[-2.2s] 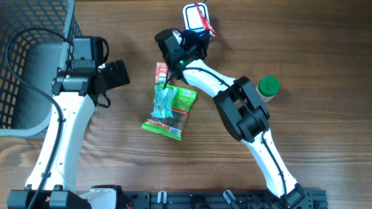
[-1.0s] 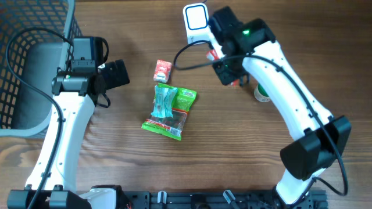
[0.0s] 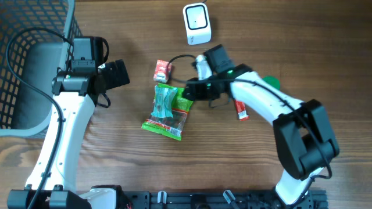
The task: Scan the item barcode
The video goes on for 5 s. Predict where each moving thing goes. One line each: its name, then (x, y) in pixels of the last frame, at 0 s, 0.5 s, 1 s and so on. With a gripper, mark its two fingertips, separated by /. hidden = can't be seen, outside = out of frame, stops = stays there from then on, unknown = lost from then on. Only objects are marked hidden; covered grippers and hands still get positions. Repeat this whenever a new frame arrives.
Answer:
teal wrapped packet: (164, 102) (163, 102) (197, 102) (210, 103) (208, 104) (207, 105) (208, 104) (210, 102) stops
right gripper: (184, 96)/(185, 89) (163, 107)/(164, 99) (198, 107)/(199, 99) (208, 107)/(208, 99) (200, 106)/(200, 100) (196, 107)/(196, 102) (205, 109)/(205, 105) (207, 105)/(207, 101) (214, 108)/(214, 104) (218, 108)/(218, 103) (220, 103)/(220, 99)

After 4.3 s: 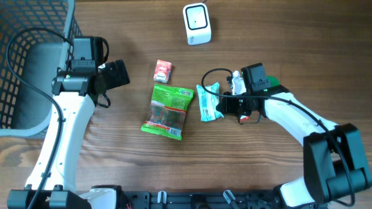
teal wrapped packet: (210, 102) (211, 101) (213, 99) (214, 98) (231, 81) (248, 64) (207, 5) (203, 9) (227, 33) (226, 108) (232, 107)
right gripper: (217, 110)/(217, 105) (219, 105)/(219, 100) (220, 101)/(220, 96) (222, 96)/(222, 91) (237, 81)/(237, 75) (252, 65)/(252, 58) (206, 11)/(202, 7) (198, 7)/(194, 3) (224, 28)/(220, 22) (221, 100)/(229, 99) (212, 106)/(232, 101)

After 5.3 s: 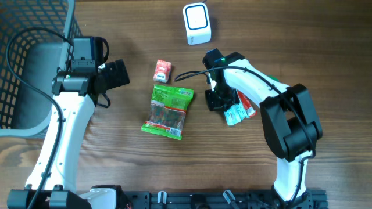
red stick packet: (244, 100) (252, 96) hidden (255, 95) (255, 95) hidden hidden hidden hidden (255, 95) (255, 95)
teal wrapped packet: (232, 107) (242, 102) (245, 100) stops
green candy bag: (167, 111) (167, 111) (174, 109) (206, 99) (206, 99) (206, 99) (206, 99) (206, 99) (206, 99) (202, 102) (196, 109)
left gripper: (124, 60)/(130, 82) (124, 60)/(130, 82) (124, 60)/(130, 82) (124, 60)/(130, 82) (124, 60)/(130, 82) (124, 60)/(130, 82) (124, 60)/(130, 82) (131, 57)/(137, 78) (155, 65)/(160, 83) (177, 86)/(179, 99) (169, 99)/(168, 109)
right gripper: (212, 110)/(231, 106) (207, 90)/(209, 76) (188, 98)/(182, 87) (221, 102)/(220, 93) (212, 102)/(210, 92) (210, 107)/(207, 96) (210, 107)/(207, 96) (206, 109)/(202, 100) (206, 105)/(202, 97) (205, 99)/(202, 92) (195, 105)/(193, 100)

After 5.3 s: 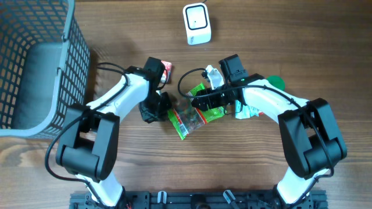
green candy bag: (196, 111) (197, 115) (196, 115) (198, 111) (200, 108) hidden hidden (194, 3) (195, 20) (221, 93) (224, 95)
left gripper: (169, 104)/(167, 115) (181, 105)/(177, 117) (173, 97)/(171, 110) (158, 82)/(159, 98) (144, 67)/(148, 86) (137, 60)/(143, 81) stops
right gripper: (194, 107)/(192, 101) (191, 112)/(190, 107) (191, 113)/(190, 109) (195, 110)/(194, 106) (199, 108)/(198, 104) (205, 79)/(202, 75) (208, 31)/(205, 26) (196, 6)/(190, 5) (202, 24)/(196, 21) (225, 98)/(219, 92) (211, 83)/(210, 69)

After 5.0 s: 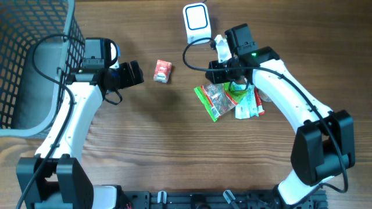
small red tissue pack: (163, 71) (163, 71) (163, 71) (163, 79) (168, 104) (168, 104) (168, 104) (167, 105) (166, 107) (159, 109) (159, 109)
left gripper: (137, 60)/(143, 81) (137, 60)/(143, 81) (157, 62)/(158, 77) (158, 65)/(159, 81) (156, 75)/(158, 92) (177, 93)/(176, 107) (174, 75)/(175, 89) (165, 74)/(167, 90) (163, 96)/(163, 109) (158, 103)/(154, 117) (160, 101)/(158, 115)
right gripper: (210, 81)/(209, 67) (195, 87)/(196, 74) (224, 91)/(224, 71) stops

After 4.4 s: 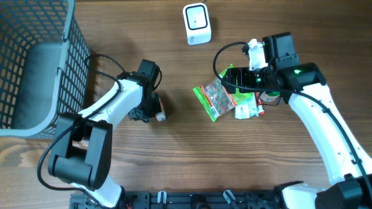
small red tissue pack: (159, 109) (159, 109) (159, 109) (168, 107) (184, 102) (181, 105) (180, 106) (172, 106) (169, 106) (168, 106) (173, 103)
left gripper: (158, 104)/(153, 117) (160, 101)/(157, 116) (162, 99)/(161, 114) (171, 96)/(171, 111) (181, 92)/(183, 107) (172, 89)/(174, 105) (189, 89)/(190, 105) (167, 83)/(169, 100) (140, 76)/(145, 95) (139, 72)/(146, 92) (139, 72)/(146, 92)
right gripper: (224, 91)/(224, 71) (224, 91)/(224, 71) (224, 91)/(224, 71) (224, 91)/(224, 71) (224, 91)/(224, 71) (224, 91)/(224, 71) (224, 91)/(224, 71) (224, 91)/(224, 71) (214, 90)/(215, 71) (175, 109)/(176, 90) (177, 105)/(178, 91)

